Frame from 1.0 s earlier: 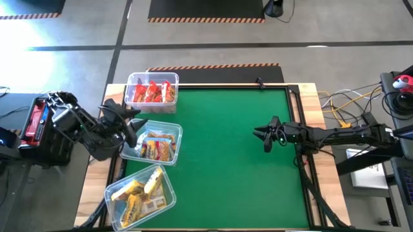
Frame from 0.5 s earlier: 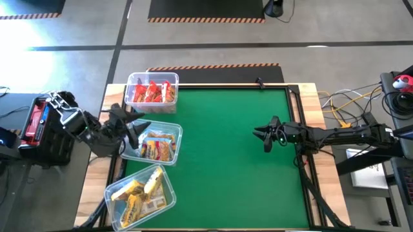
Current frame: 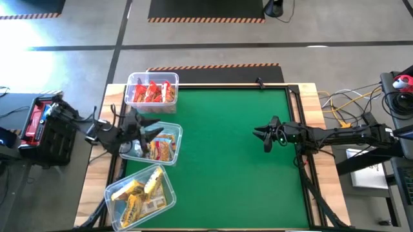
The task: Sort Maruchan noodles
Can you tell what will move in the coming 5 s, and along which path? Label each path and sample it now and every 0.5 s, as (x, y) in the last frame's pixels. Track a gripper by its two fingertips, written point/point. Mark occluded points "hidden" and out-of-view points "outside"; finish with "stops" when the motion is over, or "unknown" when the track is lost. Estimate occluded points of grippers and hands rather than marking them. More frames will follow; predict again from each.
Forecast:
robot's left gripper: (160, 120)/(163, 128) (159, 122)/(161, 128) (162, 140)/(159, 148) (163, 143)/(161, 151) stops

